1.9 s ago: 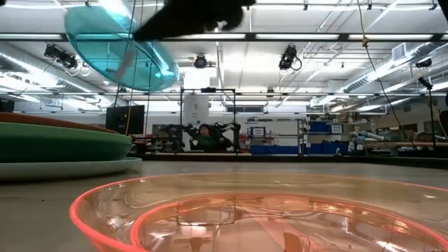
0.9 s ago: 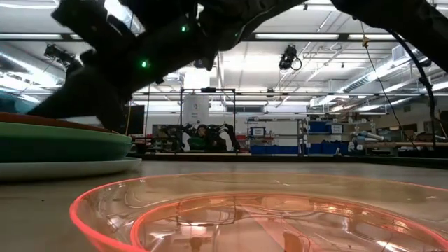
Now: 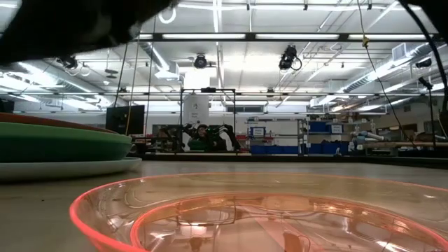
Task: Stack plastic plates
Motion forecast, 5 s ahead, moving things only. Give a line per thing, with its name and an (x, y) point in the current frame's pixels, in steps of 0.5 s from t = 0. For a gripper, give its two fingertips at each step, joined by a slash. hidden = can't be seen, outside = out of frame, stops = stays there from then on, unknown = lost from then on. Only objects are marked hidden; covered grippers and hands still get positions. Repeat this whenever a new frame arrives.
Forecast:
translucent pink plate: hidden hidden hidden hidden hidden hidden hidden hidden hidden (9, 21) (26, 61)
robot's right gripper: outside/(31, 56) outside outside outside outside outside outside outside outside outside outside

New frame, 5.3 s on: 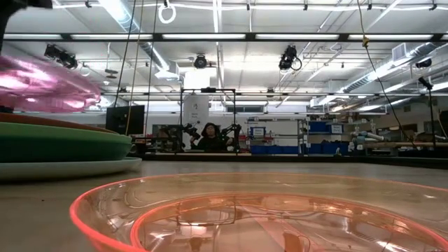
translucent pink plate: (36, 85) (41, 100) (46, 116) hidden hidden hidden hidden hidden hidden hidden hidden
translucent orange plate: (273, 221) (273, 221) (273, 221) (273, 221) (273, 221) (273, 220) (272, 215) (270, 210) (268, 176) (260, 24) (253, 20)
robot's left gripper: outside (9, 120)/(8, 120) (13, 124)/(11, 124) (1, 121)/outside outside outside outside outside (134, 3)/outside outside (214, 10)/(195, 10)
robot's right gripper: outside outside outside outside outside/(382, 49) outside/(415, 105) outside/(398, 218) outside (400, 187)/(396, 185) outside outside

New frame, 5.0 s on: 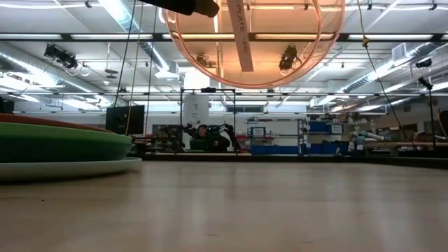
translucent orange plate: (253, 20) (221, 33) (157, 54) (79, 59) (48, 90) (39, 107) hidden hidden hidden hidden hidden
robot's left gripper: (214, 10)/(195, 10) (186, 11)/(185, 11) (128, 40)/(128, 40) (51, 35)/(50, 35) (21, 86)/(20, 87) (21, 92)/(7, 97) outside (43, 41)/(13, 29) (95, 18)/outside outside outside
robot's right gripper: outside outside outside outside outside/(424, 35) (429, 9)/(377, 41) (425, 76)/(381, 87) outside/(429, 76) outside outside outside

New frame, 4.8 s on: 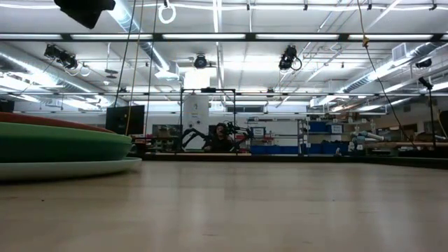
translucent lime green plate: hidden hidden hidden (372, 57) (301, 52) (231, 46) (212, 43) (185, 55) (102, 105) (61, 115) hidden
robot's left gripper: (111, 1)/outside outside (110, 6)/outside outside outside (170, 34)/(132, 24) (158, 38)/(155, 38) (158, 58)/(157, 58) (63, 93)/(62, 93) (17, 110)/(16, 110) (13, 98)/outside
robot's right gripper: outside outside outside outside outside (282, 19)/(281, 19) (272, 17)/(270, 18) (264, 1)/(248, 5) outside/(313, 3) (327, 14)/(303, 12) (328, 14)/(303, 12)

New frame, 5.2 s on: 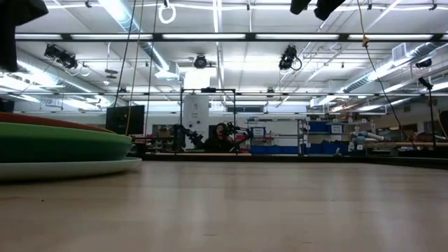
robot's left gripper: (12, 75)/outside (70, 26)/(54, 15) (132, 45)/(123, 36) (138, 68)/(136, 63) (119, 57)/(119, 57) (118, 61)/(118, 61) (108, 57)/(107, 56) (103, 48)/(103, 48) (103, 53)/(103, 53) (107, 57)/(106, 57) (108, 59)/(108, 59)
robot's right gripper: (321, 19)/(297, 16) (271, 38)/(262, 40) (230, 77)/(231, 80) (292, 70)/(292, 70) (333, 55)/(333, 55) (331, 75)/(330, 78) (331, 75)/(330, 77) (331, 75)/(330, 77) (331, 75)/(330, 77) (337, 85)/(335, 87) (352, 68)/(352, 68)

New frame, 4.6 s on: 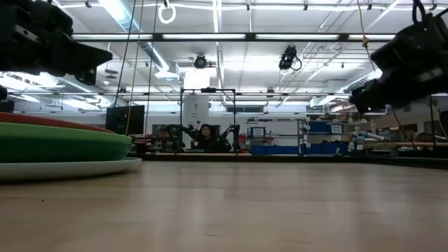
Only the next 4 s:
robot's right gripper: (349, 96)/(345, 97) (350, 67)/(350, 67) (352, 67)/(352, 67) (352, 64)/(352, 64) stops

